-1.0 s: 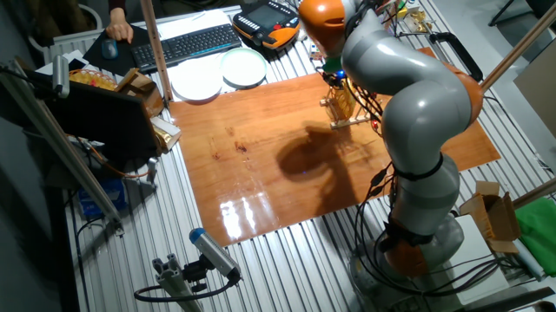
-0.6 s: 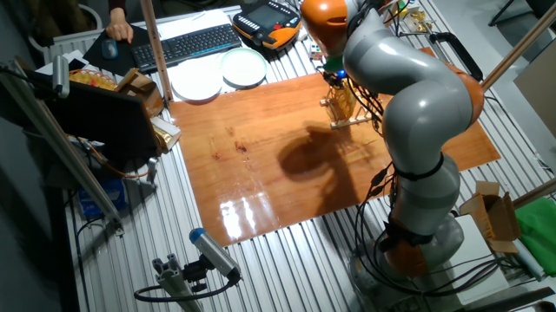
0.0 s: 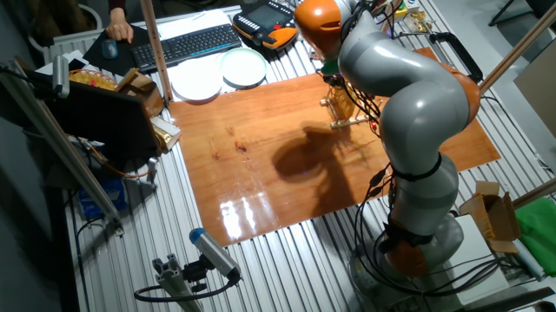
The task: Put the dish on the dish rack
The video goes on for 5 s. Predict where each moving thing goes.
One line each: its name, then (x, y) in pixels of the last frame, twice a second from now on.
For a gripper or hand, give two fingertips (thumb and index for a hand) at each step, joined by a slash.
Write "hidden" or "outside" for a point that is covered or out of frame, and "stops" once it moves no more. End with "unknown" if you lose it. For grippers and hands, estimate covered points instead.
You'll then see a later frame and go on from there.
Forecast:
human hand: (129, 42)/(124, 38) (129, 42)/(124, 38) (129, 42)/(124, 38) (129, 42)/(124, 38) (129, 42)/(124, 38) (129, 42)/(124, 38) (129, 42)/(124, 38) (129, 42)/(124, 38) (129, 42)/(124, 38) (129, 40)/(123, 36) (146, 28)/(137, 31)
gripper: (343, 87)/(351, 85) (347, 86)/(347, 86) (347, 86)/(347, 86) (346, 88)/(346, 88) (345, 89)/(345, 88) (344, 89)/(347, 88) (339, 88)/(354, 85) (342, 85)/(358, 81) (350, 81)/(360, 80) (355, 82)/(355, 82) (356, 83)/(356, 83)

